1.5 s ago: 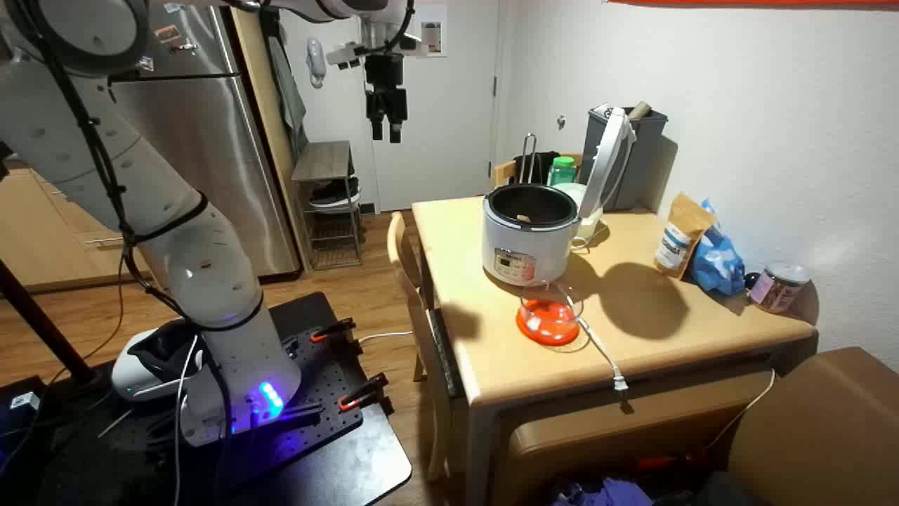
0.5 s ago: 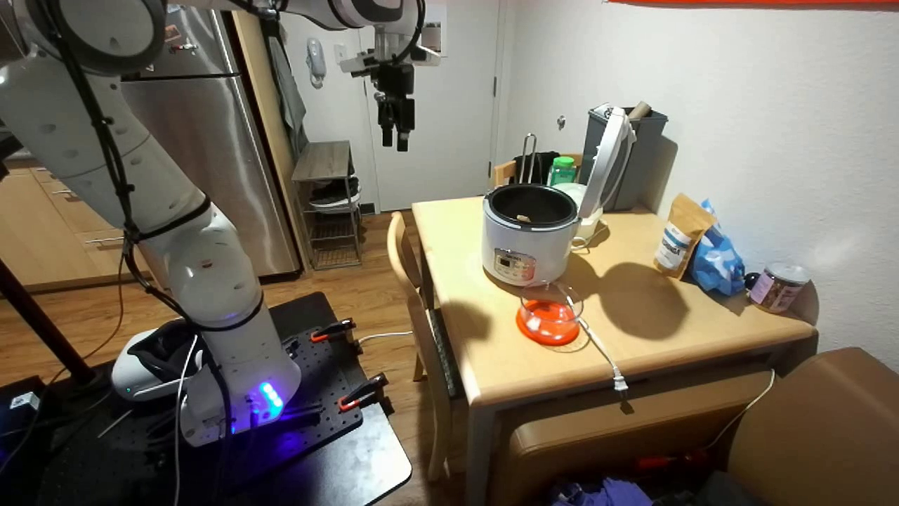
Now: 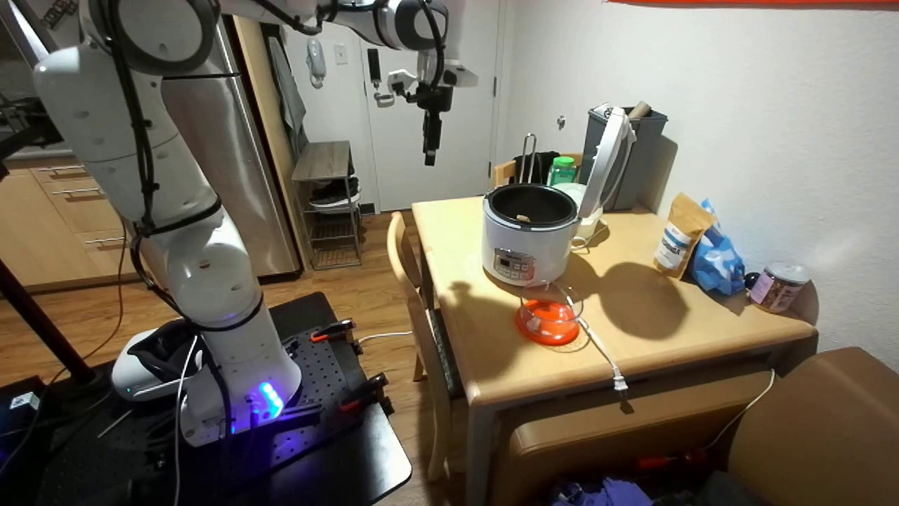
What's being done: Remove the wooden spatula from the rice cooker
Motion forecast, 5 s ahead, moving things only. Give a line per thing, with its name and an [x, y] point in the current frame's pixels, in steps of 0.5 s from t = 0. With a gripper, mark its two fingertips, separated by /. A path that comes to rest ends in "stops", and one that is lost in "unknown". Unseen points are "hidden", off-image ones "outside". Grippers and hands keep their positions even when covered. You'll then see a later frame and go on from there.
gripper: [431, 165]/[428, 153] [473, 158]/[475, 139] [480, 156]/[482, 137] [507, 180]/[516, 164] [505, 199]/[522, 189] [505, 205]/[524, 197] [513, 224]/[533, 213] [520, 219]/[540, 205] [520, 223]/[541, 208] [521, 226]/[537, 215] [538, 221]/[545, 216]

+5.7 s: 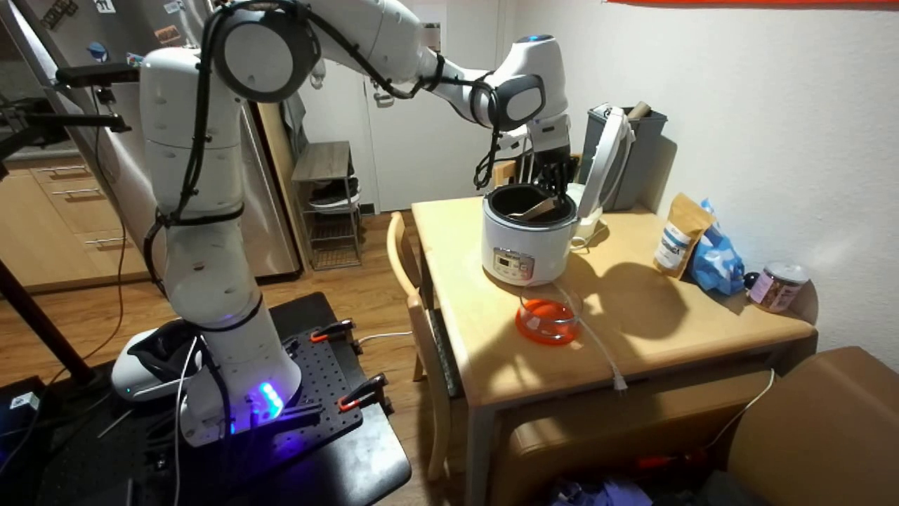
wooden spatula: [534, 212] [536, 188] [538, 164] [510, 162] [480, 168] [469, 174] [474, 194] [473, 218] [467, 241] [467, 258] [470, 272]
gripper: [559, 205]/[562, 202] [568, 176]/[571, 173] [569, 136]/[572, 133] [534, 148]/[538, 145] [500, 168]/[504, 165] [497, 173]/[501, 170] [500, 202]/[504, 200] [492, 235]/[497, 234] [478, 263]/[483, 263] [483, 289]/[487, 289] [480, 302]/[484, 302]

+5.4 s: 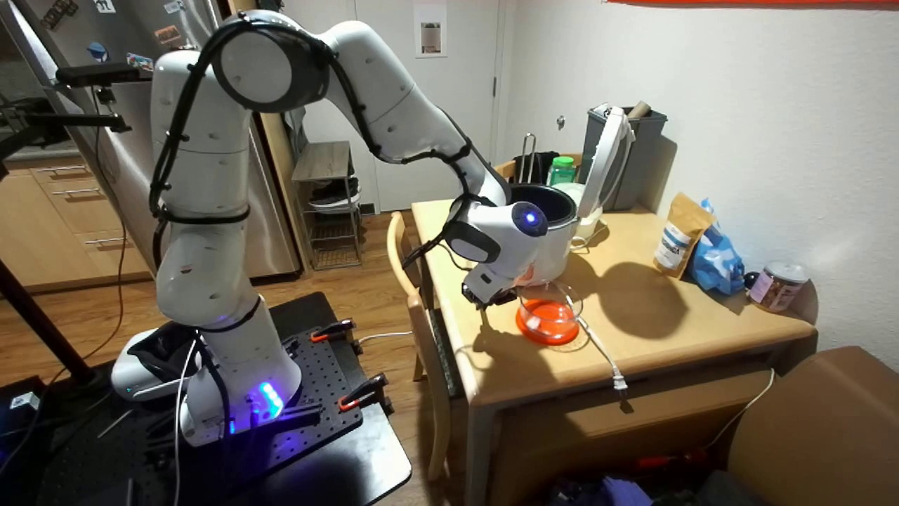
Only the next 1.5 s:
gripper: [478, 308]/[483, 309] [480, 314]/[484, 315] [478, 315]/[487, 316] [477, 314]/[506, 314]

